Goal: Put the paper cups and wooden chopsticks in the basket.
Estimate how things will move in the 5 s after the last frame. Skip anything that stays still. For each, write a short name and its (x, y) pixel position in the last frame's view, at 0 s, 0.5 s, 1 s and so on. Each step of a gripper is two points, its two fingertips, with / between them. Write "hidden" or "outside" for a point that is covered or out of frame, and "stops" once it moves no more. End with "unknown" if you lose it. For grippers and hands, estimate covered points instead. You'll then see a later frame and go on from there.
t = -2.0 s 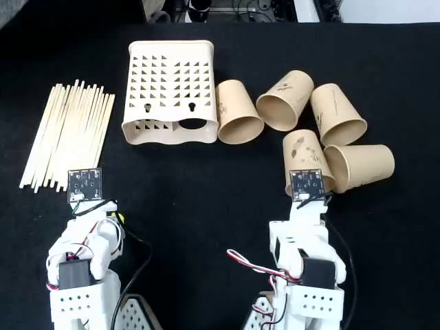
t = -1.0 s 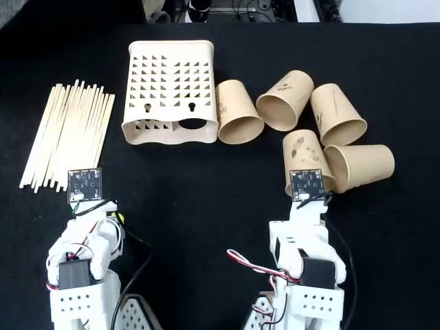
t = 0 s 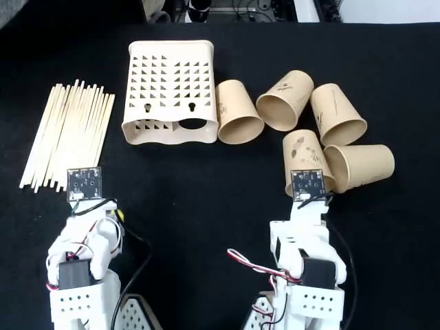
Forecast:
beige plastic basket: (170, 93) (170, 93) (170, 93) (170, 93) (170, 93) (166, 92) (163, 107) (164, 136) (167, 154) (162, 165) (162, 165)
left gripper: (100, 212)/(118, 210) (111, 151)/(150, 155) (110, 141)/(154, 144) (114, 138)/(153, 138) (113, 125)/(147, 121) (119, 125)/(133, 124) (112, 119)/(120, 119) (106, 126)/(115, 126) (110, 140)/(118, 140) (95, 144)/(155, 144) (4, 186)/(88, 162)
right gripper: (298, 217)/(306, 217) (300, 218)/(309, 218) (301, 218)/(309, 218) (301, 218)/(309, 218) (301, 218)/(309, 218) (301, 218)/(309, 218) (301, 218)/(309, 218) (301, 218)/(309, 218) (301, 218)/(309, 218) (301, 218)/(309, 218) (289, 217)/(302, 206)

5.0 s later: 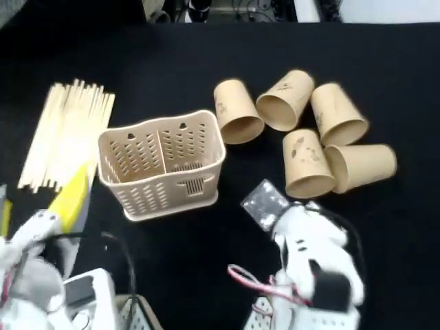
brown paper cup: (238, 112) (238, 112) (238, 112) (238, 112) (239, 113) (241, 114) (257, 122) (207, 138) (188, 140) (193, 143) (193, 146)
left gripper: (4, 186)/(88, 162) (15, 201)/(72, 173) (37, 207)/(84, 185) (55, 211)/(99, 192) (62, 213)/(107, 194) (63, 212)/(108, 193) (65, 213)/(109, 195) (65, 213)/(109, 195) (66, 213)/(104, 197) (73, 211)/(87, 207) (79, 212)/(88, 210)
right gripper: (289, 217)/(302, 206) (277, 173)/(304, 154) (258, 147)/(277, 124) (251, 131)/(268, 108) (254, 120)/(267, 105) (258, 109)/(265, 103) (276, 102)/(282, 97) (226, 118)/(233, 112) (208, 128)/(216, 121) (206, 130)/(223, 115) (241, 126)/(263, 105)

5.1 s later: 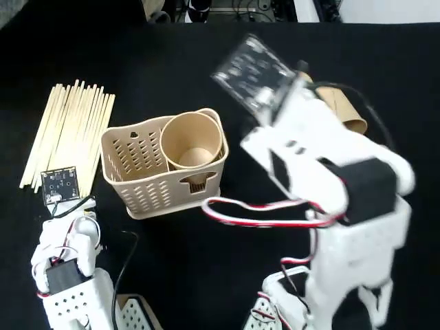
brown paper cup: hidden (307, 164) (300, 168) (288, 175) (269, 161) (248, 142) (217, 117) (196, 107) (194, 125) (195, 139) (193, 143)
right gripper: (247, 125)/(271, 103) (297, 166)/(322, 138) (301, 185)/(319, 164) (299, 183)/(307, 176) (285, 157)/(291, 152) (267, 124)/(274, 119) (237, 107)/(243, 101) (215, 103)/(222, 97) (214, 117)/(221, 112) (220, 126)/(229, 118) (231, 122)/(247, 107)

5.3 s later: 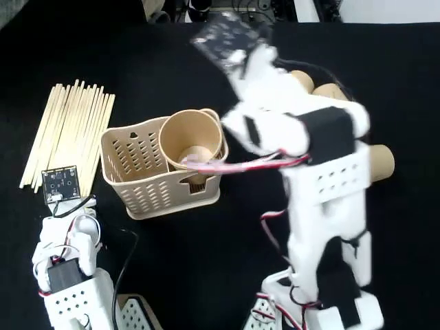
brown paper cup: (358, 167) (358, 167) (360, 170) (355, 176) (327, 167) (255, 132) (199, 116) (187, 126) (199, 139) (195, 139) (189, 140)
right gripper: (238, 120)/(258, 100) (324, 155)/(345, 136) (338, 170)/(357, 153) (344, 173)/(354, 165) (334, 163)/(341, 159) (273, 119)/(280, 114) (221, 101)/(228, 96) (208, 114)/(214, 109) (209, 122)/(216, 116) (200, 120)/(211, 110) (204, 118)/(223, 101)

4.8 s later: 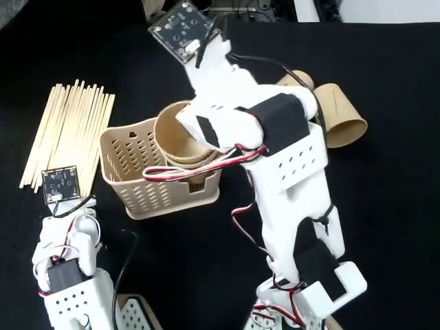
brown paper cup: (285, 100) (285, 100) (285, 100) (284, 100) (272, 107) (250, 118) (229, 128) (214, 138) (203, 148) (189, 138) (189, 138)
right gripper: (192, 119)/(211, 102) (223, 116)/(242, 98) (278, 118)/(298, 100) (283, 111)/(302, 92) (285, 106)/(291, 101) (267, 115)/(274, 110) (250, 124)/(257, 118) (235, 131)/(242, 125) (221, 136)/(228, 130) (210, 115)/(230, 97) (259, 124)/(283, 106)

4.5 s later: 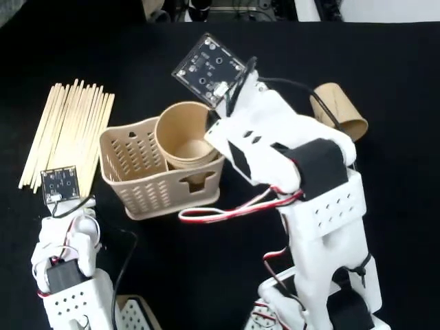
brown paper cup: (338, 115) (338, 115) (338, 115) (337, 115) (329, 113) (290, 115) (251, 116) (218, 119) (211, 125) (203, 132) (197, 137)
right gripper: (210, 115)/(230, 97) (259, 124)/(283, 106) (307, 134)/(335, 116) (348, 139)/(375, 123) (348, 128)/(356, 123) (315, 126)/(323, 120) (282, 123)/(289, 117) (254, 122)/(262, 115) (247, 126)/(259, 115) (239, 131)/(256, 114) (227, 131)/(248, 111)

